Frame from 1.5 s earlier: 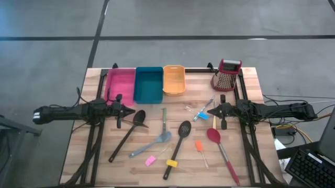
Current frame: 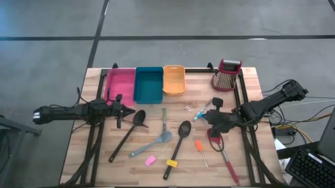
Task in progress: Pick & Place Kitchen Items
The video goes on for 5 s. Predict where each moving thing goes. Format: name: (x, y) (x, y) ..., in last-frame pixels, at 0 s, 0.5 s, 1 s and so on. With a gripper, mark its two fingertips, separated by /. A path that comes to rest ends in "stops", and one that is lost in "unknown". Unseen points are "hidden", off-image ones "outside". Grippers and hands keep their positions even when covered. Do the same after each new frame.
small blue spatula with clear handle: (198, 113) (198, 113) (198, 113) (198, 113) (198, 113) (198, 113) (198, 112) (188, 102) (176, 90) (166, 84) (157, 83)
robot's right gripper: (202, 116)/(202, 116) (205, 118)/(205, 115) (200, 120)/(200, 113) (197, 115)/(198, 110) (195, 115)/(198, 109) (195, 116)/(198, 110) (195, 113)/(196, 110) (194, 109)/(194, 108) (181, 91)/(181, 90) (154, 82)/(154, 81) (147, 81)/(148, 80)

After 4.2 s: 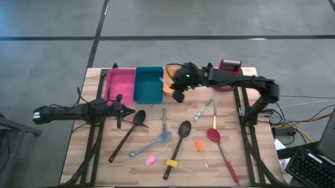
small blue spatula with clear handle: (171, 85) (162, 84) (154, 83) (153, 85) (152, 89) stops
robot's right gripper: (169, 88)/(169, 87) (150, 81)/(150, 81) (148, 80)/(148, 80) (151, 83)/(152, 83) (150, 84)/(151, 83) (147, 80)/(151, 77) (175, 89)/(177, 83) (204, 108)/(207, 102) (219, 132)/(223, 128) (223, 154)/(228, 150) (223, 165)/(230, 160)

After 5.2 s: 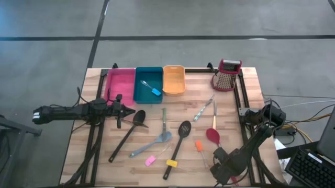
red serving spoon: (222, 154) (218, 150) (203, 149) (185, 149) (167, 148) (166, 135) (163, 125) (159, 116) (156, 107) stops
robot's left gripper: (136, 112)/(136, 113) (136, 112)/(136, 113) (136, 112)/(136, 113) (136, 112)/(136, 113) (137, 109)/(137, 110) (136, 105)/(135, 111) (150, 106)/(149, 114) (163, 107)/(161, 115) (162, 109)/(160, 117) (162, 106)/(160, 114) (165, 110)/(164, 115)
robot's right gripper: (221, 167)/(228, 162) (222, 159)/(224, 158) (222, 145)/(224, 145) (202, 144)/(203, 142) (176, 146)/(176, 145) (158, 134)/(158, 132) (155, 114)/(155, 112) (155, 110)/(155, 108) stops

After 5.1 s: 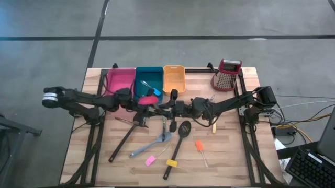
red serving spoon: (156, 107) (155, 103) (131, 71) (118, 67) (110, 71) (110, 80) (114, 85) (117, 88) stops
robot's left gripper: (164, 112)/(163, 114) (154, 108)/(153, 110) (122, 84)/(123, 86) (104, 79)/(105, 81) (97, 83)/(98, 85) (96, 93)/(97, 95) (99, 95)/(101, 96) (102, 98)/(104, 100) (99, 96)/(104, 101) (106, 92)/(112, 97) (122, 97)/(124, 103)
robot's right gripper: (154, 109)/(154, 107) (155, 113)/(155, 107) (164, 111)/(167, 104) (168, 107)/(171, 102) (169, 108)/(172, 102) stops

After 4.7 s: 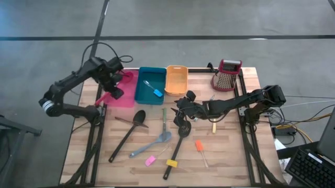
copper-colored knife: (131, 122) (131, 122) (131, 122) (131, 122) (131, 122) (131, 122) (131, 122) (128, 118) (129, 109) (144, 93) (154, 85)
robot's left gripper: (113, 93)/(117, 97) (125, 101)/(126, 109) (124, 111)/(124, 119) (122, 115)/(121, 122) (127, 116)/(127, 122) (129, 117)/(129, 122) (131, 119)/(130, 124) (129, 121)/(129, 122) (132, 111)/(132, 112) (148, 90)/(148, 91) (153, 86)/(153, 87)
robot's right gripper: (171, 108)/(174, 102) (171, 107)/(174, 102) (171, 108)/(174, 102) (171, 108)/(174, 102) (171, 108)/(174, 102) (172, 108)/(175, 102) (172, 109)/(175, 102) (172, 108)/(175, 103) (172, 108)/(175, 103) (172, 108)/(176, 101) (183, 101)/(186, 96)

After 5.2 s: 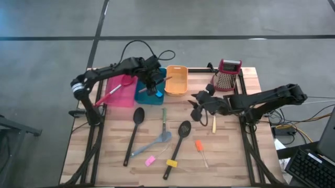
copper-colored knife: (155, 84) (166, 84) (178, 84) (179, 90) (181, 96) (182, 98) (182, 98) (188, 89) (186, 80) (185, 68) (180, 69)
robot's left gripper: (154, 85)/(154, 86) (159, 84)/(159, 85) (176, 87)/(176, 88) (180, 101)/(179, 102) (182, 101)/(182, 102) (183, 100)/(182, 101) (183, 100)/(182, 101) (170, 82)/(168, 90) (142, 73)/(143, 81) (132, 73)/(134, 81) (129, 71)/(132, 79)
robot's right gripper: (188, 101)/(191, 96) (191, 100)/(193, 96) (197, 103)/(199, 100) (195, 120)/(196, 115) (188, 114)/(191, 105) (179, 109)/(182, 100) (177, 102)/(178, 101) (183, 97)/(184, 96) (186, 89)/(186, 88) (189, 82)/(190, 81) (186, 84)/(187, 83)

